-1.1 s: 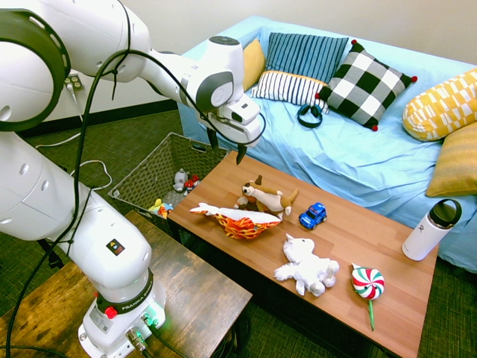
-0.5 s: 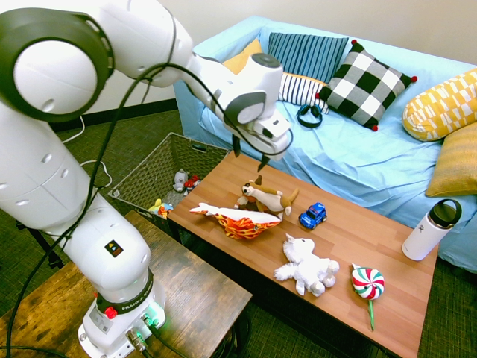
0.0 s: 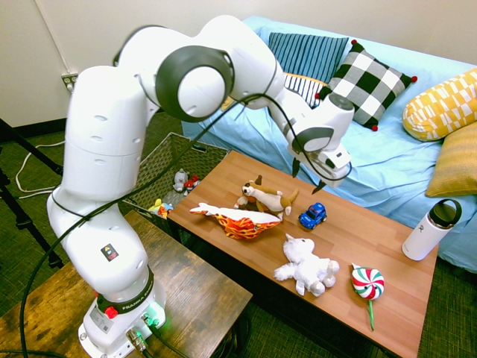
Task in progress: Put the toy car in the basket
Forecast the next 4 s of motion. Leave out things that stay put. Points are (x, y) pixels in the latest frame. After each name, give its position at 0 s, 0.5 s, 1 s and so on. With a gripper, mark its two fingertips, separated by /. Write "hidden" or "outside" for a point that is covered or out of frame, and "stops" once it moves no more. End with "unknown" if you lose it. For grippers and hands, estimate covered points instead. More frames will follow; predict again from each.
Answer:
blue toy car: (313, 216) (313, 216) (313, 216) (313, 214) (315, 210) (302, 184) (230, 144) (198, 142) (171, 140)
robot gripper: (294, 177)/(312, 194) (303, 199)/(319, 214) (303, 205)/(319, 220) (307, 208)/(320, 219) (310, 205)/(322, 214) (297, 179)/(309, 189) (222, 141)/(236, 147) (191, 139)/(203, 143) (164, 137)/(174, 139)

